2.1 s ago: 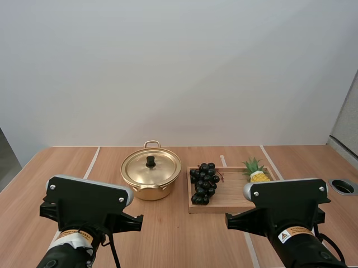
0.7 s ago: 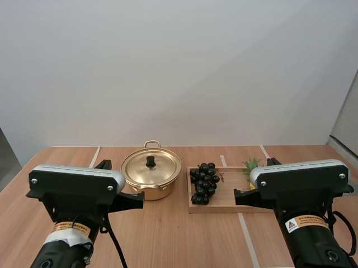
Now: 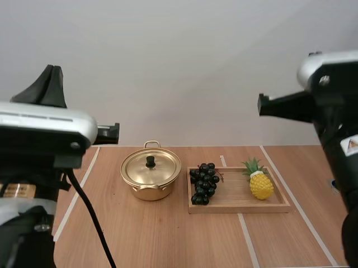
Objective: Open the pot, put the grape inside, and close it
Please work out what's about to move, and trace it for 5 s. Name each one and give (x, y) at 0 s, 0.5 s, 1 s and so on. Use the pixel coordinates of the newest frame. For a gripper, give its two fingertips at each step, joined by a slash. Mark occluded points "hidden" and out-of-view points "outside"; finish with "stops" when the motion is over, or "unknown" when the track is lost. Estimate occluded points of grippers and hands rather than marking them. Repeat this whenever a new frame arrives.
robot's left gripper: (56, 78)/(56, 78) outside outside (95, 35)/(95, 35) (107, 76)/(112, 76) (98, 75)/(130, 75) (112, 111)/(140, 115) (118, 135)/(144, 138) (138, 140)/(161, 143) (138, 144)/(159, 149) (139, 153)/(159, 158)
robot's right gripper: (313, 63)/(313, 63) outside (263, 14)/(263, 14) (236, 99)/(236, 99) (224, 101)/(227, 101) (203, 98)/(231, 100) stops

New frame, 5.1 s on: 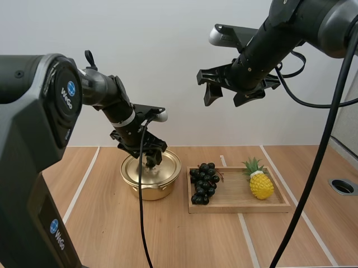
gold pot lid with black knob: (151, 166) (152, 165) (149, 156) hidden hidden hidden hidden hidden hidden hidden hidden
robot's left gripper: (139, 154)/(159, 160) (148, 156)/(156, 157) (147, 146)/(155, 148) (140, 80)/(149, 83) outside outside stops
robot's right gripper: (205, 99)/(234, 100) (205, 99)/(234, 100) (205, 99)/(234, 100) (205, 99)/(234, 100) (203, 104)/(232, 106) (200, 132)/(226, 134) (198, 147)/(223, 149) (203, 171)/(228, 168) (193, 176)/(216, 172) (192, 182)/(215, 179) (192, 183)/(214, 179)

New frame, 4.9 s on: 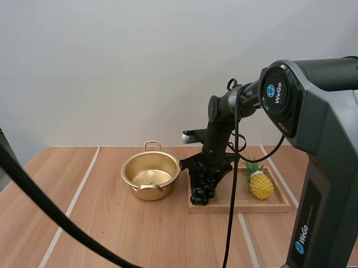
bunch of dark grapes: (204, 184) (205, 180) (206, 176) (203, 134) (187, 94) (174, 118) (161, 142) (153, 161) (151, 170) (151, 173) (151, 173)
robot's right gripper: (192, 183)/(214, 179) (198, 181)/(206, 179) (200, 165)/(206, 164) (200, 122)/(206, 120) (180, 81)/(186, 80) (153, 107)/(158, 104) (150, 133)/(154, 130) (145, 152)/(148, 149) (148, 171)/(152, 167) (149, 176)/(152, 172) (149, 177)/(152, 174)

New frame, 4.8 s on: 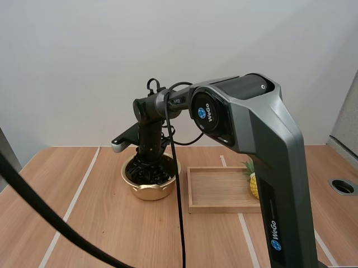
gold pot lid with black knob: hidden hidden hidden hidden hidden hidden hidden hidden hidden (130, 63) (137, 112)
robot's left gripper: outside outside outside outside outside outside outside outside outside (126, 47)/(138, 48) (135, 100)/(145, 101)
robot's right gripper: (149, 177)/(152, 174) (149, 177)/(153, 173) (146, 181)/(162, 166) (144, 165)/(161, 150) (143, 114)/(163, 98) (191, 12)/outside outside outside outside outside outside

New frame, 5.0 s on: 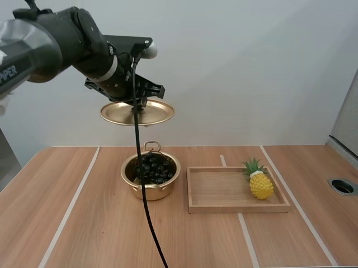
gold pot lid with black knob: (137, 112) (145, 137) (146, 148) (147, 154) (148, 159) (149, 161) (150, 163) (150, 164) stops
robot's left gripper: (135, 100)/(145, 101) (142, 123)/(151, 125) (144, 136)/(153, 138) (143, 142)/(152, 144) (145, 151)/(153, 152) (151, 147)/(159, 149) (148, 146)/(157, 148) (148, 155)/(156, 158) (147, 158)/(155, 160) stops

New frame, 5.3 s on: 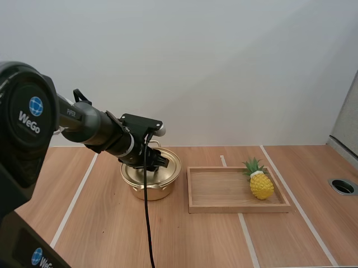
robot's left gripper: (141, 160)/(159, 165) (140, 158)/(162, 164) (131, 75)/(157, 83) outside outside outside outside outside outside (84, 115)/(84, 115) (102, 154)/(102, 154)
robot's right gripper: outside outside outside outside outside outside outside outside (320, 41)/(320, 41) (272, 132)/(272, 132) (260, 182)/(260, 182)

